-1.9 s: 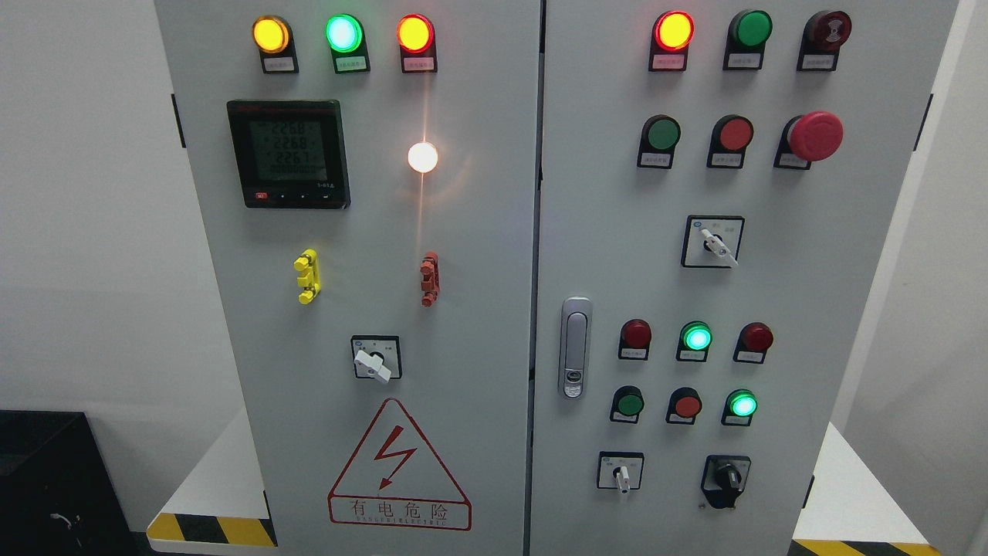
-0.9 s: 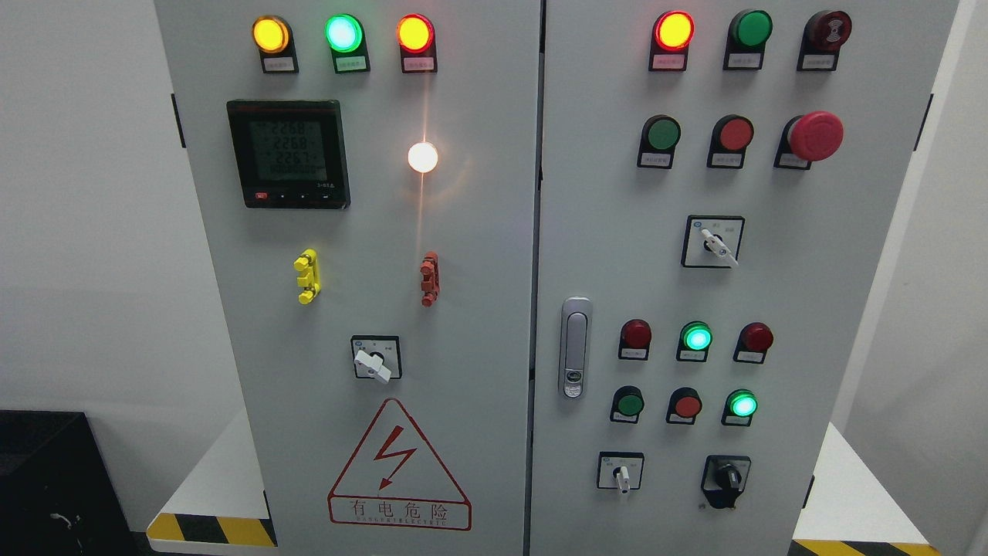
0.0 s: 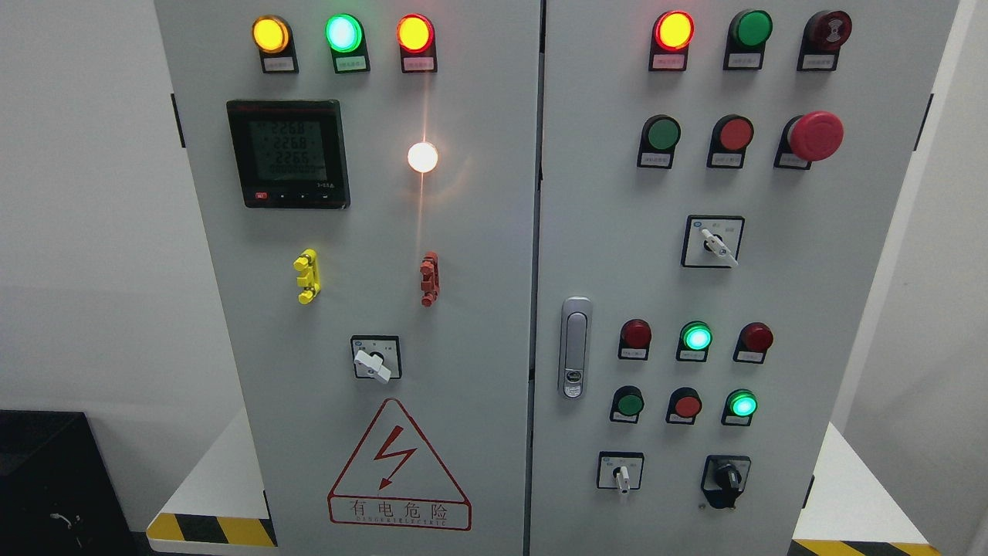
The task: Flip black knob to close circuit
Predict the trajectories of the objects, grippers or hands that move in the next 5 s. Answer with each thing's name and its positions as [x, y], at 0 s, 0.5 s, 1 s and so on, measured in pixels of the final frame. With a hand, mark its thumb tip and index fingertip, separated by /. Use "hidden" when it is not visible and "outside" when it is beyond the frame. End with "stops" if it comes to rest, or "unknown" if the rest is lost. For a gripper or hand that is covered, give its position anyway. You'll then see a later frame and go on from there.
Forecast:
right robot hand: outside outside outside outside outside outside outside outside [688, 541]/[746, 553] [695, 526]/[753, 549] [702, 511]/[759, 545]

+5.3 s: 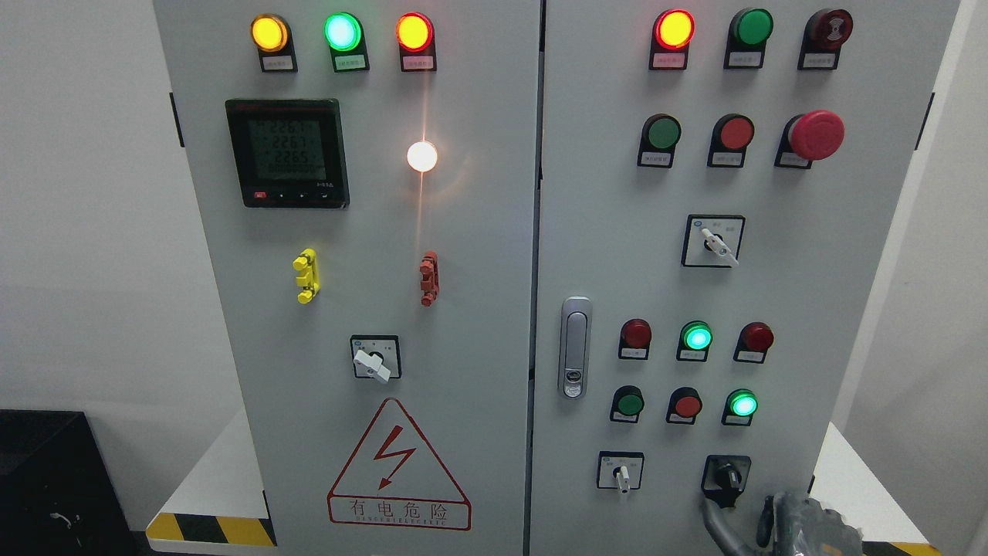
right robot hand: [707, 502]/[763, 542] [710, 500]/[766, 541] [712, 499]/[769, 541] [714, 497]/[772, 540] [717, 494]/[777, 537] [721, 493]/[781, 535] [723, 493]/[783, 534] [724, 494]/[782, 533] [724, 494]/[781, 533] [720, 494]/[776, 534] [715, 494]/[769, 536]

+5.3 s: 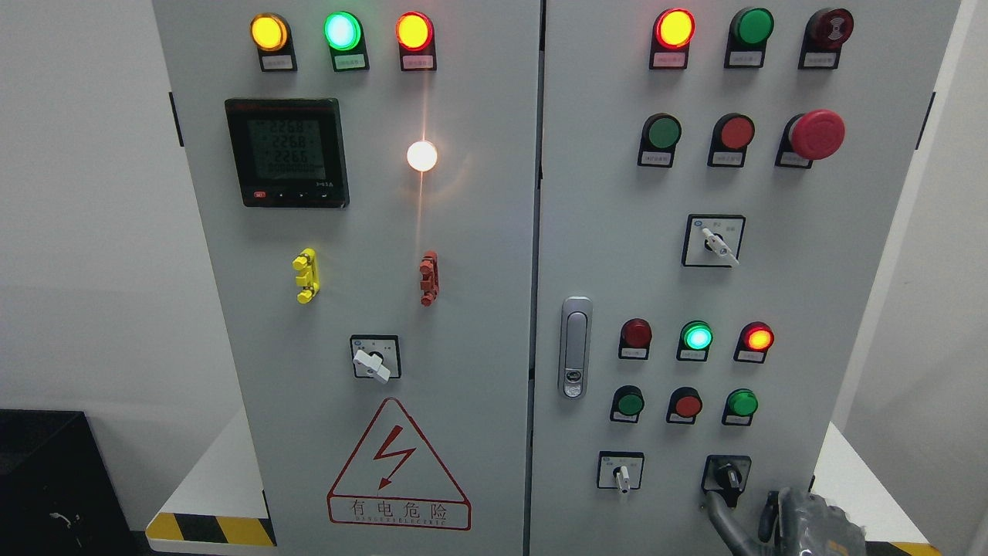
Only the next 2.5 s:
right robot hand: [712, 494]/[764, 537] [710, 505]/[764, 548] [693, 513]/[741, 548] [710, 519]/[748, 536] [726, 526]/[755, 524] [739, 531]/[761, 514]

